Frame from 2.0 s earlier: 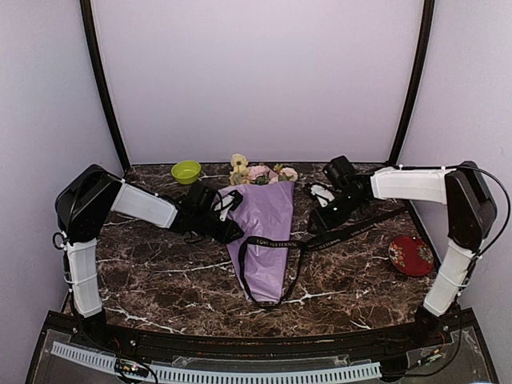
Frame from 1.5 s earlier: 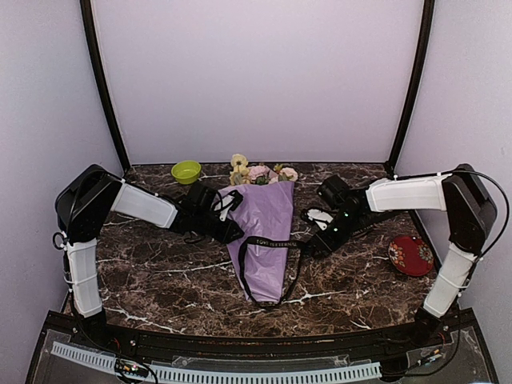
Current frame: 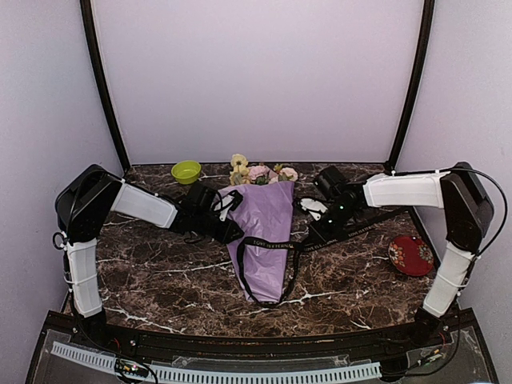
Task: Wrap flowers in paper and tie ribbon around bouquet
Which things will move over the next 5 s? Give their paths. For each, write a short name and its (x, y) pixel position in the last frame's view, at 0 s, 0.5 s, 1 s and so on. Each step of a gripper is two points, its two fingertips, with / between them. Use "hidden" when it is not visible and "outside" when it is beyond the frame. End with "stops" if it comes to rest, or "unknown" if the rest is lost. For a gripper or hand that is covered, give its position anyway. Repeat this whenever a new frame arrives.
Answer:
black printed ribbon: (302, 246) (302, 246) (302, 246) (315, 239) (330, 230) (328, 238) (318, 246) (312, 250) stops
robot's left gripper: (235, 233)/(240, 236) (235, 233)/(240, 236) (235, 234)/(240, 236) (235, 234)/(240, 236) (235, 233)/(240, 236) (235, 233)/(240, 236) (235, 234)/(240, 236) (235, 234)/(240, 236) (235, 234)/(240, 236) (229, 233)/(238, 240) (260, 262)/(267, 276)
robot's right gripper: (309, 241)/(312, 239) (292, 249)/(302, 238) (293, 246)/(293, 246) (418, 123)/(418, 123) (362, 162)/(362, 162) (273, 248)/(274, 249) (277, 232)/(291, 233) (273, 230)/(288, 236) (270, 241)/(271, 242) stops

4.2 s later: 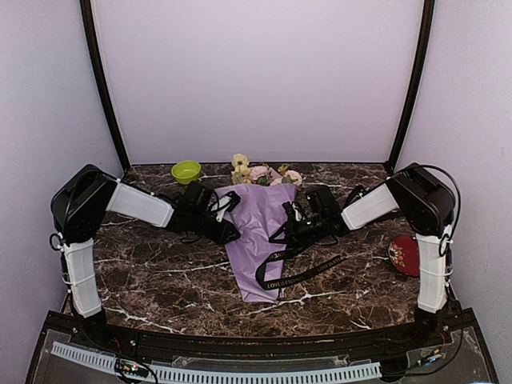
black printed ribbon: (312, 250) (312, 250) (312, 250) (314, 262) (301, 274) (258, 265) (228, 236) (234, 231) (250, 235) (265, 238) (266, 238)
robot's left gripper: (232, 233)/(238, 236) (250, 240)/(257, 252) (263, 268)/(266, 274) (273, 307)/(273, 308) (221, 314)/(222, 315) (193, 255)/(194, 255) (170, 205)/(170, 205) (207, 171)/(207, 171) (262, 226)/(263, 226) (259, 236)/(259, 236) (258, 236)/(258, 236)
robot's right gripper: (270, 241)/(270, 241) (271, 241)/(271, 241) (272, 241)/(272, 242) (270, 238)/(271, 238) (276, 226)/(276, 226) (279, 227)/(279, 227) (282, 236)/(282, 236) (280, 241)/(281, 241) (279, 243)/(279, 243) (303, 206)/(319, 209) (344, 229)/(365, 223)

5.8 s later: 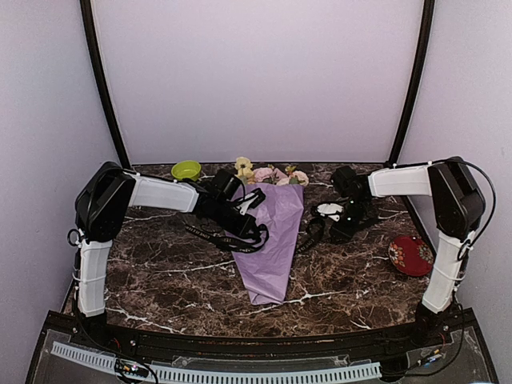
black printed ribbon: (266, 238) (261, 237) (257, 235) (252, 235) (246, 236) (241, 236) (240, 235) stops
robot's left gripper: (258, 236)/(258, 236) (257, 236)/(257, 236) (255, 237)/(255, 237) (244, 236)/(244, 236) (222, 221)/(222, 221) (223, 214)/(223, 214) (227, 210)/(227, 210) (222, 205)/(223, 206) (185, 180)/(193, 183) (213, 221)/(222, 230) (214, 241)/(214, 241)
robot's right gripper: (335, 242)/(341, 232) (382, 200)/(382, 200) (293, 186)/(293, 185) (262, 210)/(262, 210) (233, 190)/(237, 190) (237, 189)/(249, 184) (235, 210)/(242, 205) (234, 212)/(234, 212) (250, 207)/(250, 207) (253, 209)/(253, 209) (254, 212)/(254, 212)

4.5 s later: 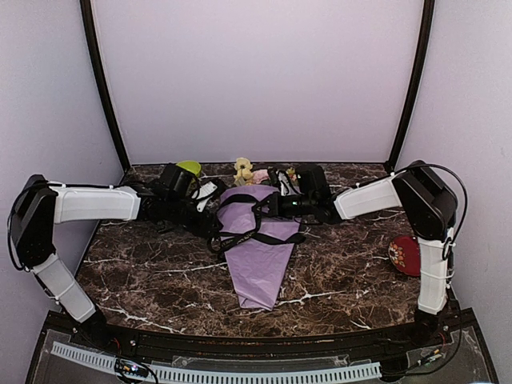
robot's left gripper: (213, 219)/(222, 227) (215, 242)/(215, 242) (219, 195)/(219, 196) (204, 171)/(207, 174) (136, 200)/(154, 196) (239, 217)/(248, 233) (254, 237)/(257, 255) (253, 245)/(253, 245) (250, 221)/(250, 221) (251, 224)/(251, 224) (256, 222)/(256, 222)
robot's right gripper: (253, 209)/(253, 210) (254, 212)/(254, 212) (255, 216)/(255, 216) (257, 230)/(257, 230) (258, 232)/(258, 232) (257, 231)/(258, 231) (258, 232)/(258, 232) (259, 234)/(259, 234) (263, 246)/(266, 244) (267, 250)/(270, 247) (266, 223)/(271, 220)

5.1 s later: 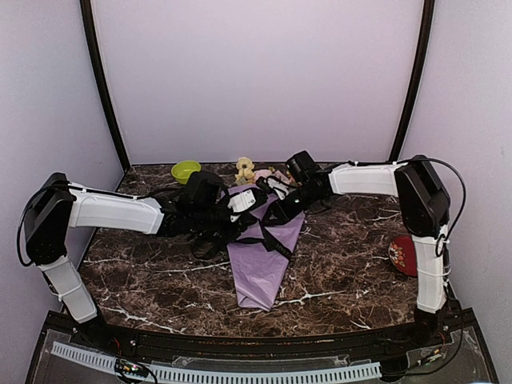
black printed ribbon: (241, 239) (242, 243) (242, 244) (240, 244) (238, 244) (237, 245) (238, 249) (239, 245) (241, 241) (249, 235) (252, 233)
robot's left gripper: (256, 221)/(256, 221) (257, 221)/(257, 221) (254, 228)/(254, 228) (251, 228)/(251, 228) (249, 228)/(249, 228) (248, 231)/(248, 231) (245, 226)/(251, 236) (196, 208)/(214, 216) (181, 243)/(187, 244) (171, 231)/(171, 231) (160, 231)/(160, 231)
robot's right gripper: (262, 224)/(265, 222) (261, 256)/(261, 255) (278, 228)/(281, 227) (263, 241)/(268, 236) (249, 252)/(253, 239) (247, 250)/(247, 249) (260, 253)/(260, 253) (258, 251)/(258, 250) (259, 250)/(259, 250) (287, 199)/(288, 199) (326, 199)/(326, 199)

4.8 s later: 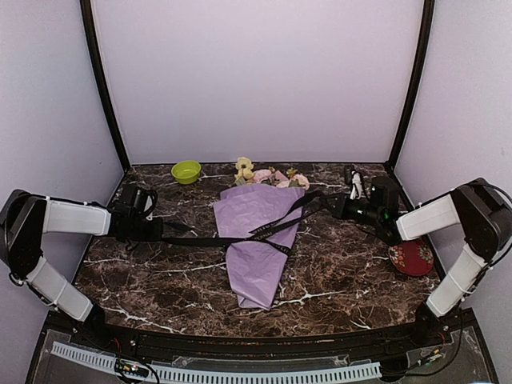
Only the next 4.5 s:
flower bouquet in purple paper: (259, 229) (260, 229) (261, 230) (262, 230) (260, 216) stops
black printed ribbon: (252, 234) (253, 231) (253, 228) (254, 226) (275, 237) (272, 236) (268, 237) (271, 238) (268, 233) (268, 227)
robot's left gripper: (159, 232)/(159, 232) (167, 222)/(167, 222) (201, 190)/(201, 190) (196, 190)/(196, 190) (126, 247)/(126, 247) (123, 237)/(123, 237) (121, 239)/(121, 239) (144, 189)/(144, 189) (221, 137)/(221, 138) (229, 136)/(229, 136)
robot's right gripper: (321, 198)/(321, 198) (308, 183)/(308, 183) (280, 168)/(280, 168) (286, 168)/(286, 168) (378, 215)/(378, 215) (388, 218)/(388, 219) (388, 223)/(388, 223) (358, 199)/(360, 200) (319, 206)/(335, 200) (244, 228)/(246, 207)

